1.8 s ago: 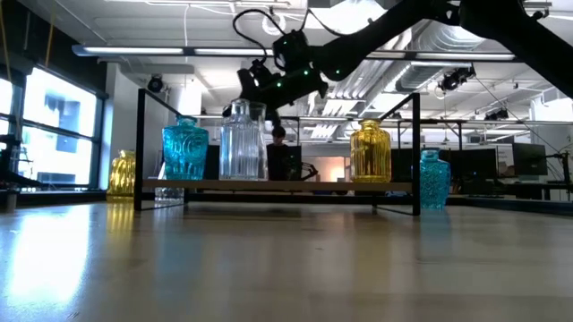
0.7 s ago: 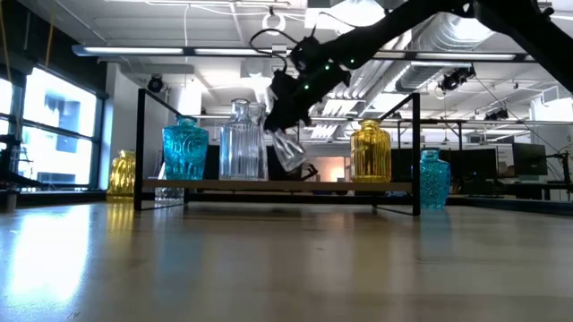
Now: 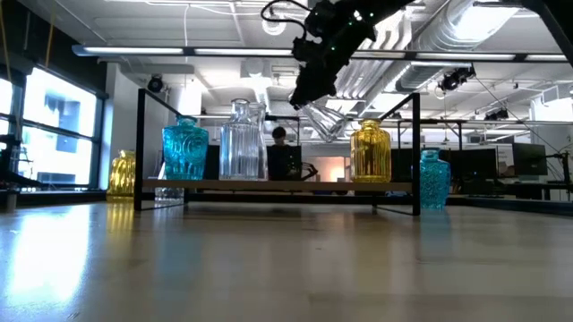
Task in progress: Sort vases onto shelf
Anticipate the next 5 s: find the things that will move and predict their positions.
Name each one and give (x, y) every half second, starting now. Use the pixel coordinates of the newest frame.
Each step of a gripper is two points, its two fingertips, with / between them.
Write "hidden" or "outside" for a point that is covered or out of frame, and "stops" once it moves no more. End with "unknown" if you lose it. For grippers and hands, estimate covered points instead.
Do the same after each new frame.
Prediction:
small clear tapered vase: (323, 120) (359, 63) (338, 53) (320, 89) (302, 132) (296, 146) (298, 149) (299, 150) (298, 151) (296, 151) (291, 152)
robot's right gripper: (293, 103)/(295, 105) (330, 45)/(332, 48) (321, 20)/(323, 26) (296, 64)/(298, 69) (281, 106)/(284, 110) (278, 120)/(281, 124) stops

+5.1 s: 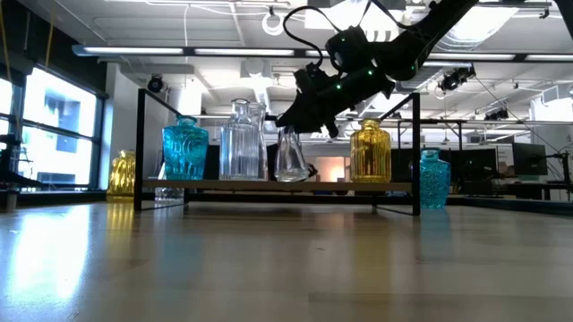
robot's right gripper: (277, 123)/(281, 128) (278, 126)/(283, 131) (279, 127)/(284, 132) (279, 130)/(286, 137) (277, 125)/(284, 133) (280, 115)/(286, 122) (283, 104)/(289, 112) (291, 77)/(297, 85) (309, 70)/(315, 79) (321, 73)/(327, 83) (324, 79)/(324, 79)

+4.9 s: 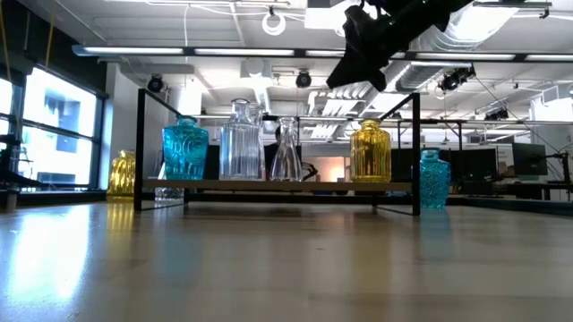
robot's right gripper: (327, 83)/(328, 84) (314, 92)/(314, 92) (306, 97)/(306, 97) (303, 107)/(303, 107) (296, 119)/(296, 119) (295, 117)/(295, 117) (297, 120)/(297, 120) (296, 131)/(296, 131) (290, 122)/(290, 122) (289, 120)/(289, 120) (289, 126)/(289, 126)

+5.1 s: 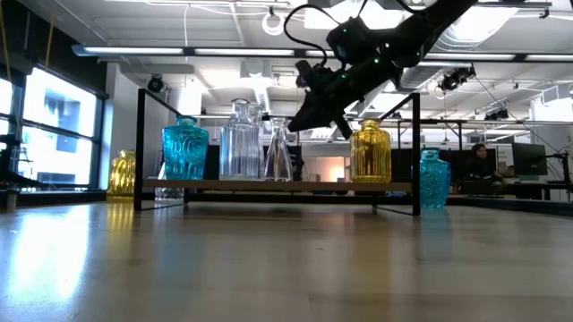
small clear tapered vase: (278, 152) (278, 152) (273, 152) (271, 152) (267, 152) (267, 152) (264, 152) (263, 152) (259, 152) (251, 152) (251, 152)
robot's right gripper: (289, 127)/(289, 127) (283, 129)/(283, 129) (281, 127)/(281, 127) (279, 122)/(279, 122) (281, 127)/(281, 127) (275, 125)/(275, 125) (275, 122)/(275, 122) (273, 120)/(273, 120) (270, 134)/(270, 134) (262, 135)/(262, 135) (280, 135)/(280, 135)

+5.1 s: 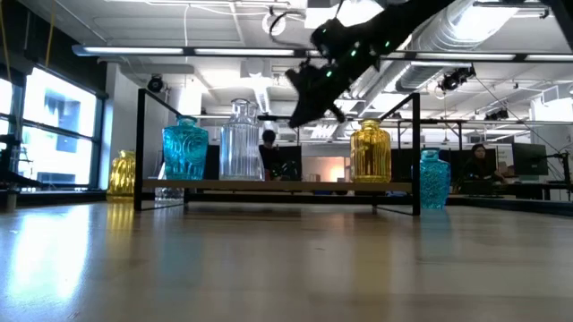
robot's left gripper: outside outside outside (135, 21)/(148, 13) (139, 61)/(153, 57) (145, 80)/(156, 77) (119, 98)/(122, 92) (113, 106)/(111, 100) (120, 134)/(122, 131) (137, 139)/(148, 139) (131, 140)/(139, 139)
robot's right gripper: (288, 122)/(288, 122) (342, 14)/(342, 14) outside (365, 0)/(365, 0) (393, 6)/(393, 6) outside (408, 1)/(408, 1) (408, 2)/(408, 2) (412, 5)/(412, 5) (414, 2)/(414, 2) outside

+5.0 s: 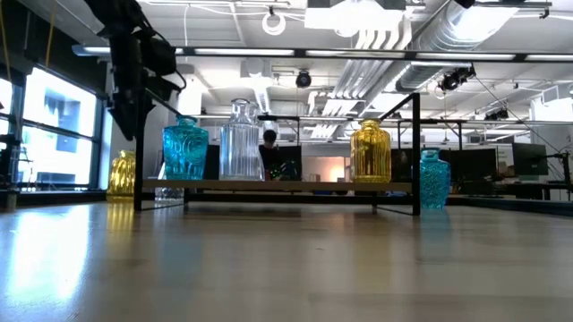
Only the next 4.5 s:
yellow ribbed glass vase: (124, 176) (124, 176) (124, 176) (124, 176) (124, 176) (123, 176) (122, 175) (120, 172) (117, 158) (139, 93)
robot's left gripper: (131, 140)/(139, 139) (120, 149)/(124, 150) (127, 148)/(136, 151) (134, 147)/(143, 150) (131, 153)/(140, 156) (130, 158)/(138, 161) (119, 156)/(121, 157) (122, 147)/(122, 147) (116, 133)/(116, 133) (125, 74)/(126, 74)

